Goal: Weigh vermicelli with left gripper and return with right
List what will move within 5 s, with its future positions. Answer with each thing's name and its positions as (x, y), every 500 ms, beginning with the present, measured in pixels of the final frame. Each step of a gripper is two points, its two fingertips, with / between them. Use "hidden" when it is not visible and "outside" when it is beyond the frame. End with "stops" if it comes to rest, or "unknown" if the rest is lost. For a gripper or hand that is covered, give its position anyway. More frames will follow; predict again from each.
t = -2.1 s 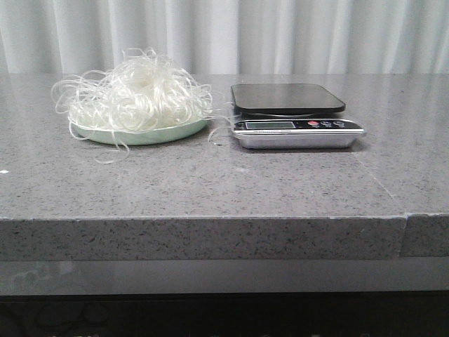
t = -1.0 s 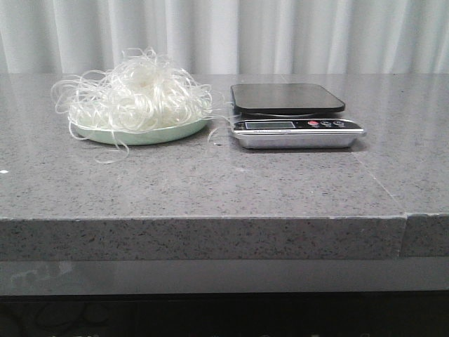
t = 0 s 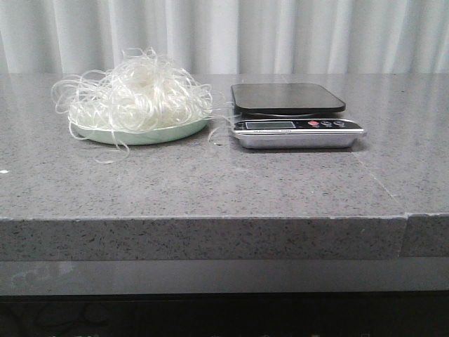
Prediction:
white vermicelli bundle: (138, 97) (138, 97) (138, 97) (138, 97) (137, 99) (136, 100) (136, 72) (142, 10) (223, 3) (257, 47) (267, 68)
left gripper: outside outside outside (95, 26)/(165, 21) (104, 75)/(169, 82) (116, 91)/(156, 98) (126, 95)/(142, 98) outside outside outside (275, 46)/(291, 51)

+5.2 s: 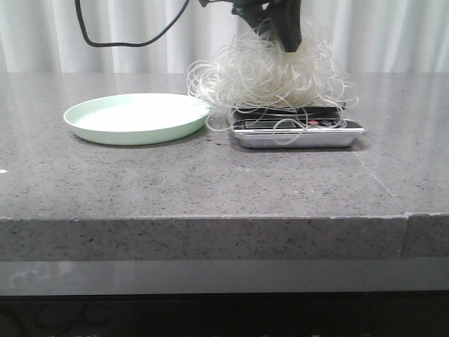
left gripper: (275, 46)/(291, 51) (242, 48)/(299, 49) outside outside outside outside outside outside outside outside outside

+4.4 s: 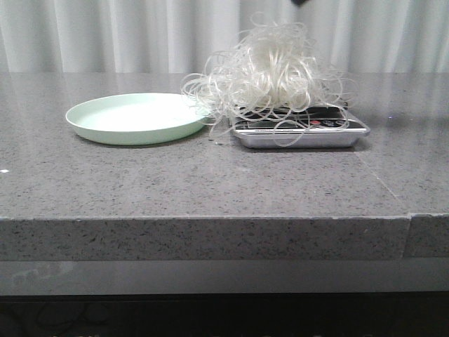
white vermicelli bundle: (270, 76) (269, 80) (267, 84) (265, 80) (260, 25) (198, 2) (136, 53) (134, 89) (133, 94) stops
right gripper: outside outside (262, 74)/(306, 72) (270, 68)/(288, 66) outside outside outside (142, 48)/(158, 52) (136, 54)/(156, 60) (123, 25)/(159, 42) outside

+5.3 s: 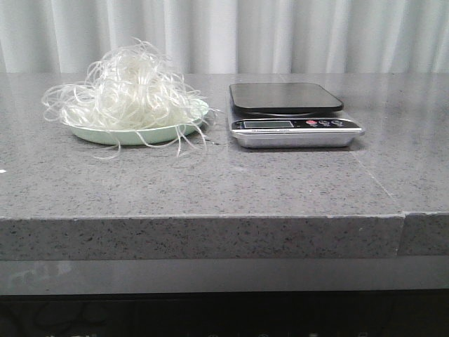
white vermicelli bundle: (129, 95) (124, 95) (96, 94) (57, 91) (50, 89) (78, 89) (107, 87) (130, 85) (136, 84) (133, 84) (130, 84)
right gripper: outside outside outside outside (299, 1)/(311, 3) (286, 6)/(299, 7) outside outside outside outside outside

